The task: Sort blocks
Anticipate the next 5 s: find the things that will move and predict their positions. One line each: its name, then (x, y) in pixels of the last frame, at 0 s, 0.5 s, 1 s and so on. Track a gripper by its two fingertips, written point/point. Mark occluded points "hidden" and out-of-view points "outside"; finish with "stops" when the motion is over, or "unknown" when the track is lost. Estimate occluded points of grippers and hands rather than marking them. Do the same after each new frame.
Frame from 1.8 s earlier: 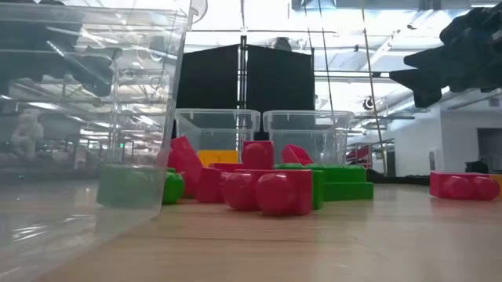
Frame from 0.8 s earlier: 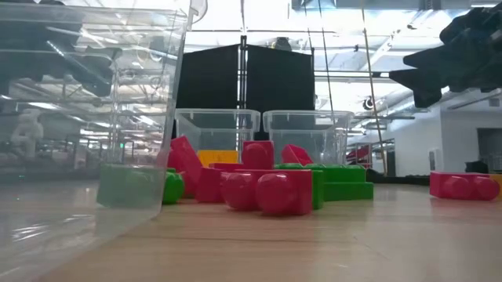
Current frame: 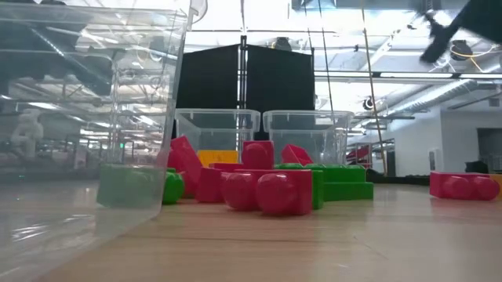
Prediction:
red two-stud block: (464, 186) (464, 186) (464, 186) (464, 186) (464, 186) (460, 186) (433, 172) (378, 139) (324, 107) (304, 89) (308, 84)
robot's left gripper: (123, 51)/(103, 33) (126, 38)/(111, 9) (137, 59)/(131, 35) (137, 61)/(132, 37) (137, 60)/(131, 37) (138, 67)/(133, 44) (138, 74)/(134, 51) stops
robot's right gripper: outside outside (452, 76)/(439, 90) (444, 123)/(428, 130) (476, 168)/(447, 169) (480, 206)/(465, 202) (409, 162)/(406, 164) (304, 50)/(304, 50) (299, 101)/(301, 101) (291, 88)/(301, 91) (304, 89)/(312, 93)

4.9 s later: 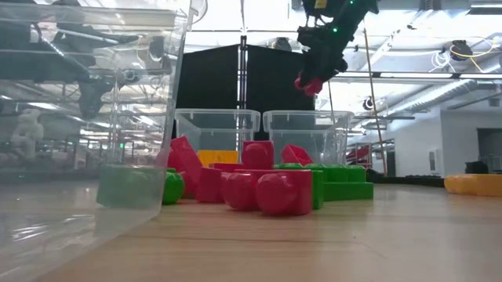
long green block: (329, 183) (329, 183) (329, 183) (329, 183) (327, 183) (321, 183) (326, 183) (332, 183) (314, 108) (230, 42) (220, 90)
red block: (298, 162) (298, 162) (298, 162) (298, 162) (296, 162) (289, 162) stops
robot's left gripper: (138, 75)/(134, 52) (138, 75)/(134, 51) (138, 75)/(134, 52) (137, 82)/(135, 60) stops
robot's right gripper: (300, 87)/(309, 90) (300, 87)/(308, 92) (291, 30)/(285, 52) (343, 118)/(316, 129) (358, 187)/(331, 183) (337, 167)/(318, 165) (328, 176)/(309, 171) (336, 207)/(327, 203) (312, 113)/(308, 116) (218, 45)/(224, 51) (213, 95)/(219, 97)

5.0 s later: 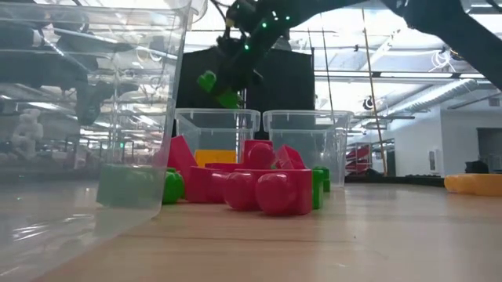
yellow block: (479, 185) (479, 185) (479, 185) (479, 185) (480, 185) (481, 185) (482, 185) (464, 185) (370, 184) (351, 183) (351, 183)
robot's right gripper: (213, 95)/(219, 97) (208, 88)/(224, 96) (304, 42)/(305, 54) (397, 76)/(424, 78) (441, 147)/(485, 140) (456, 177)/outside (465, 196)/outside (461, 191)/(489, 182) (370, 157)/(380, 158) (344, 129)/(352, 132) (384, 164)/(357, 159)

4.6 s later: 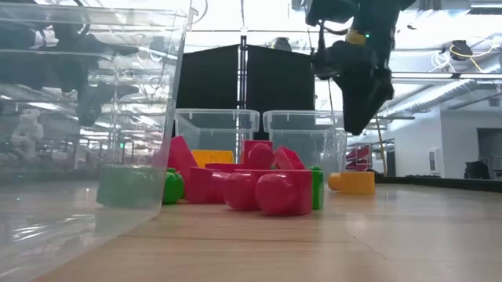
yellow block: (351, 183) (351, 183) (349, 182) (338, 178) (328, 173) (323, 171) (322, 171) (323, 171) (329, 171) (282, 92) (235, 14)
robot's right gripper: (347, 133)/(354, 136) (384, 169)/(355, 163) (366, 189)/(333, 179) (368, 201)/(346, 192) (315, 159)/(308, 157) (323, 127)/(322, 127) (324, 118)/(304, 125) (334, 164)/(310, 166) (331, 195)/(323, 194) (323, 145)/(316, 146) (203, 1)/(206, 16)

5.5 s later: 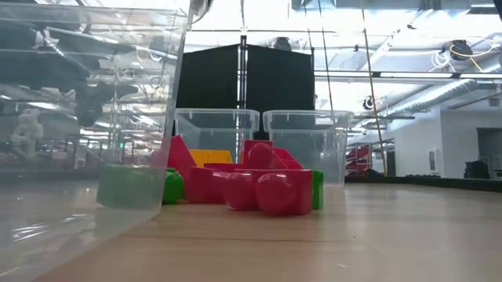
yellow block: hidden hidden (43, 114) (48, 146) (52, 168) stops
red block: (285, 164) (285, 164) (285, 164) (285, 164) (285, 164) (285, 164) (285, 164) (285, 164) (285, 164) (284, 157) (282, 138)
robot's left gripper: (135, 89)/(132, 66) (135, 90)/(132, 67) (135, 89)/(131, 66) (135, 89)/(131, 66) (127, 63)/(121, 40) (70, 44)/(62, 12) outside outside outside (27, 63)/(27, 30) (40, 70)/(41, 39)
robot's right gripper: outside outside outside outside outside (296, 53)/(296, 60) (270, 95)/(281, 104) (269, 129)/(284, 129) (280, 148)/(301, 150) (270, 159)/(291, 160) (283, 172)/(291, 172)

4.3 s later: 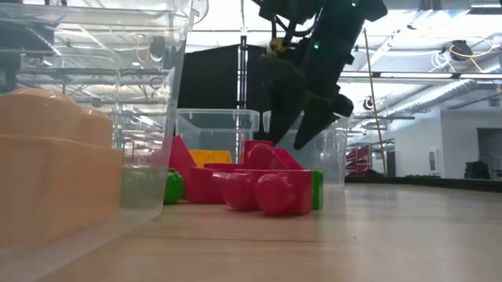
red block: (285, 164) (283, 146) (281, 127) (288, 118) (302, 114) (301, 172) hidden hidden hidden hidden hidden
robot's left gripper: (15, 57)/(14, 22) (38, 69)/(40, 38) (43, 71)/(43, 40) (47, 73)/(47, 43) (49, 75)/(48, 45) (49, 75)/(49, 46) (52, 77)/(52, 48) (54, 78)/(53, 49) (54, 78)/(53, 50) (54, 78)/(53, 50) (57, 80)/(56, 53)
robot's right gripper: (271, 144)/(295, 148) (278, 174)/(294, 173) (283, 162)/(291, 163) (277, 66)/(284, 69) (297, 116)/(304, 117) (293, 136)/(307, 137) (279, 42)/(287, 54) (282, 88)/(284, 100) (282, 151)/(284, 155) (283, 185)/(286, 184) (287, 191)/(290, 190)

